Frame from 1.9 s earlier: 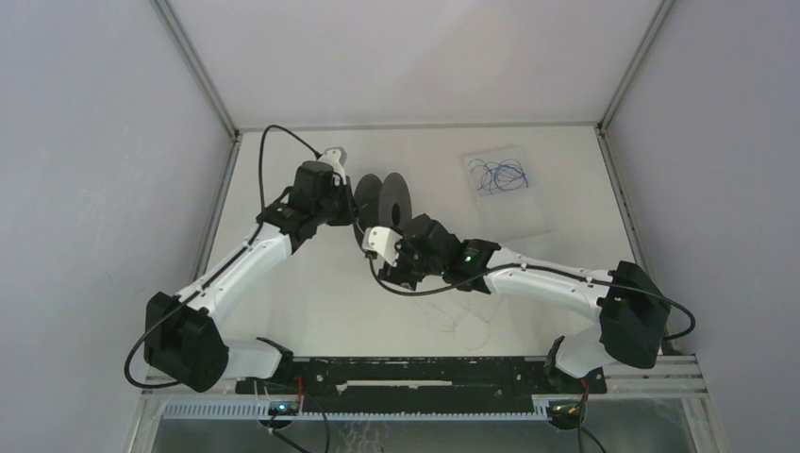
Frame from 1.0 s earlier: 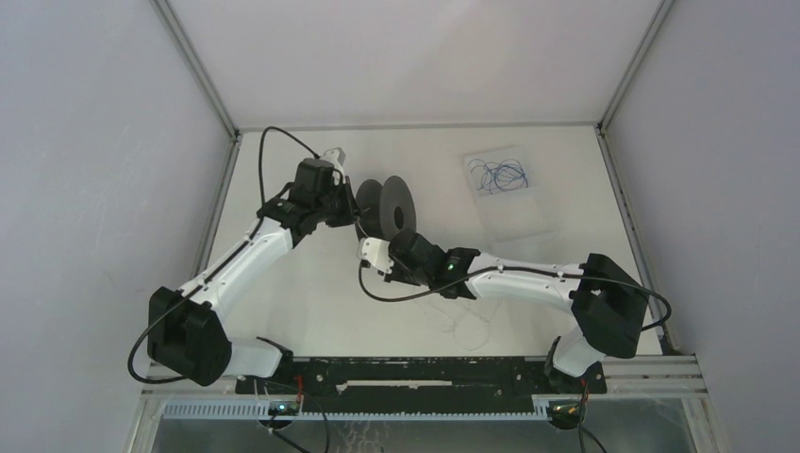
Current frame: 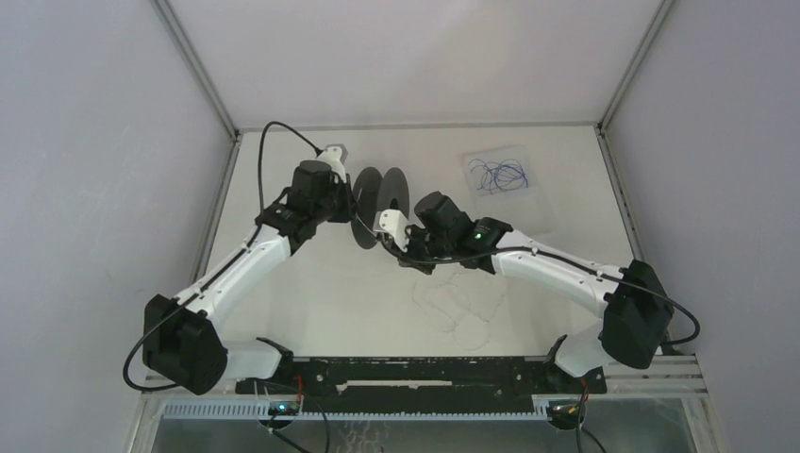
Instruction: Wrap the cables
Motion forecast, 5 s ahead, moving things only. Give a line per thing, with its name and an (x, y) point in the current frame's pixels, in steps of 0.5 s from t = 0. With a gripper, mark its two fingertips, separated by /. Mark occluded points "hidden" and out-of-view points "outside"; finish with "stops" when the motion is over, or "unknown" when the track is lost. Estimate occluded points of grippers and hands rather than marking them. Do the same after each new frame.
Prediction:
dark gray cable spool: (380, 208) (376, 206) (373, 205) (372, 197) (370, 186) (364, 167) (358, 155) (359, 171) (363, 185) (367, 199) (372, 212)
robot's left gripper: (357, 206)/(357, 206) (358, 207)/(358, 207) (351, 202)/(351, 202) (348, 200)/(348, 200) (347, 185)/(347, 185) (329, 167)/(329, 167) (329, 161)/(329, 161) (335, 166)/(335, 166) (342, 177)/(342, 177) (353, 200)/(353, 200) (354, 207)/(354, 207)
robot's right gripper: (401, 264)/(401, 264) (404, 272)/(404, 272) (398, 267)/(398, 267) (399, 259)/(399, 259) (391, 260)/(391, 260) (404, 248)/(404, 248) (408, 250)/(408, 250) (392, 255)/(392, 255) (403, 226)/(403, 226) (399, 245)/(399, 245) (398, 238)/(398, 238)

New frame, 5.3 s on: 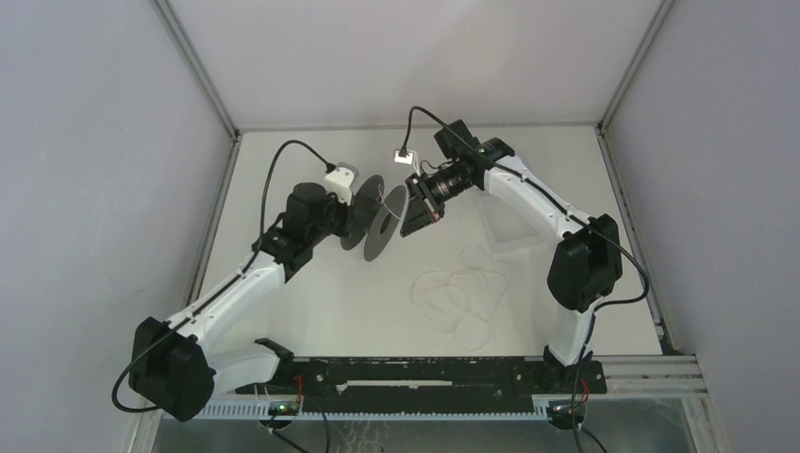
dark gray cable spool: (375, 218) (374, 218) (374, 218) (376, 218) (378, 218) (378, 217) (380, 215) (385, 211) (389, 206) stops
robot's left gripper: (354, 210)/(354, 210) (355, 213)/(355, 213) (355, 212)/(355, 212) (356, 212)/(356, 212) (359, 208)/(364, 210) (360, 212)/(371, 219) (358, 200)/(376, 211) (361, 199)/(383, 211) (365, 203)/(377, 208) (369, 210)/(373, 212) (369, 214)/(372, 216)
robot's right gripper: (402, 234)/(402, 234) (397, 241)/(397, 241) (389, 247)/(389, 247) (394, 245)/(394, 245) (394, 244)/(394, 244) (394, 248)/(394, 248) (392, 249)/(392, 249) (392, 249)/(392, 249) (392, 249)/(392, 249) (392, 249)/(392, 249) (389, 241)/(389, 241)

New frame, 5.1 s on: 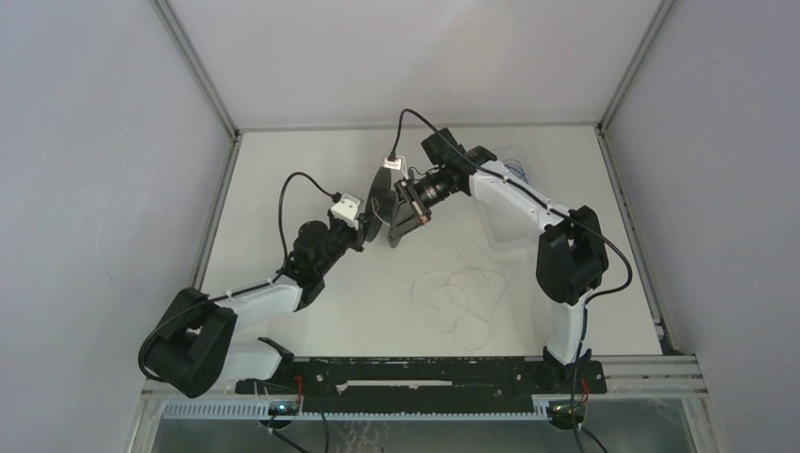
dark gray cable spool: (390, 206) (391, 208) (391, 210) (392, 210) (392, 210) (392, 208) (394, 205) (396, 200) (399, 195) (401, 188) (402, 186)
robot's left gripper: (369, 215)/(372, 216) (370, 220)/(375, 223) (362, 213)/(376, 223) (360, 211)/(381, 225) (359, 204)/(383, 218) (359, 194)/(385, 207) (361, 192)/(386, 205) (361, 196)/(386, 211) (368, 200)/(385, 210) (378, 197)/(381, 198) (378, 194)/(378, 194)
robot's right gripper: (388, 240)/(388, 240) (390, 241)/(390, 241) (389, 245)/(389, 245) (390, 246)/(390, 246) (390, 248)/(390, 248) (389, 248)/(389, 248) (389, 242)/(389, 242) (388, 232)/(388, 232) (390, 230)/(390, 230) (391, 227)/(391, 227) (395, 224)/(395, 224)

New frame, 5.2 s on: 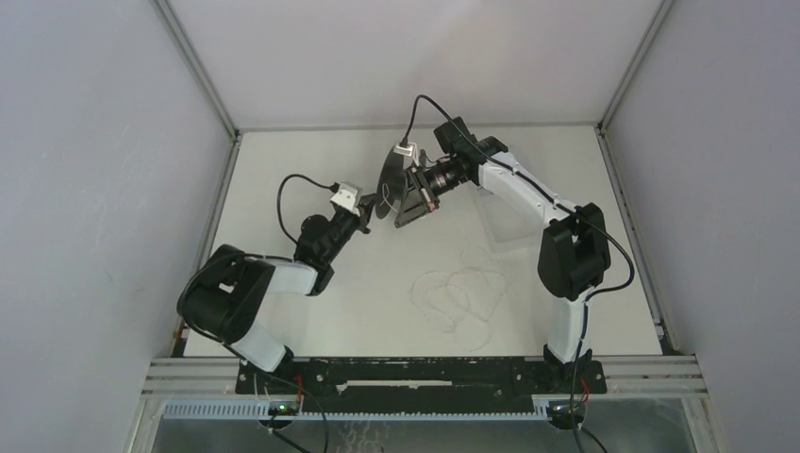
dark gray cable spool: (402, 185) (397, 190) (393, 196) (392, 198) (391, 200) (391, 200) (391, 199) (392, 197) (394, 193) (393, 202) (389, 213)
robot's left gripper: (377, 194)/(377, 194) (367, 210)/(367, 210) (363, 207)/(373, 213) (369, 183)/(391, 199) (374, 182)/(395, 197) (367, 181)/(390, 194) (369, 177)/(391, 191) (373, 174)/(394, 189) (375, 197)/(381, 201) (371, 198)/(371, 198) (362, 216)/(362, 216)
robot's right gripper: (396, 224)/(396, 224) (397, 223)/(397, 223) (397, 210)/(397, 210) (397, 212)/(397, 212) (397, 217)/(397, 217) (396, 221)/(396, 221) (394, 227)/(394, 227) (393, 230)/(393, 230) (395, 228)/(395, 228) (397, 225)/(397, 225) (397, 203)/(397, 203)

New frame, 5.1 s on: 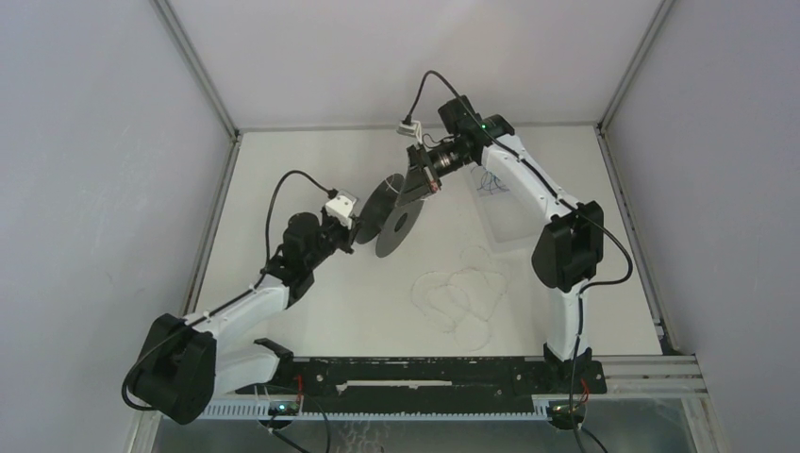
dark gray cable spool: (389, 215) (388, 227) (383, 237) (372, 243) (368, 247) (370, 244) (373, 239) (372, 236) (365, 236) (366, 232) (366, 219)
robot's left gripper: (363, 220)/(363, 220) (357, 239)/(357, 239) (345, 249)/(354, 255) (345, 218)/(367, 237) (358, 210)/(375, 225) (355, 211)/(372, 227) (364, 213)/(371, 219) (368, 214)/(368, 214) (354, 216)/(354, 216) (354, 209)/(354, 209) (351, 192)/(351, 192)
robot's right gripper: (395, 208)/(395, 208) (389, 228)/(389, 228) (385, 242)/(385, 242) (382, 255)/(382, 255) (382, 257)/(382, 257) (384, 252)/(384, 252) (383, 252)/(383, 252) (390, 243)/(390, 243) (419, 213)/(419, 213) stops

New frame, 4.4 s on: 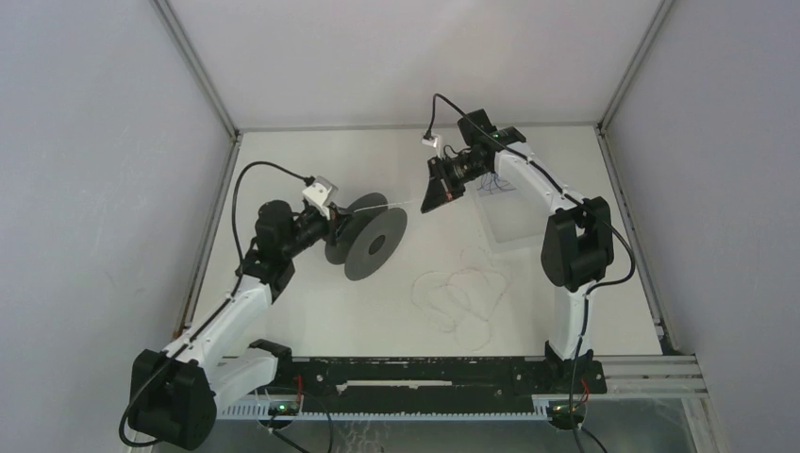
dark gray cable spool: (366, 235) (366, 223) (361, 204) (348, 177) (326, 169) (330, 178) (348, 188) (356, 190) (360, 203) (353, 196) (340, 184)
thin white cable: (456, 290) (456, 290) (456, 290) (456, 290) (449, 293) (424, 301) (411, 286) (409, 254) (410, 249) (410, 256) (409, 261)
robot's left gripper: (354, 212)/(354, 212) (352, 196)/(352, 196) (343, 177)/(343, 177) (320, 156)/(320, 156) (297, 153)/(297, 153) (304, 160)/(304, 160) (331, 169)/(331, 169) (342, 167)/(342, 167) (347, 178)/(347, 178) (335, 170)/(335, 170) (316, 160)/(316, 160)
robot's right gripper: (423, 210)/(423, 210) (421, 210)/(421, 210) (418, 206)/(418, 206) (409, 220)/(409, 220) (377, 258)/(377, 258) (357, 238)/(357, 238) (370, 187)/(370, 187) (382, 154)/(382, 154) (398, 153)/(398, 153) (405, 191)/(405, 191) (400, 220)/(400, 220)

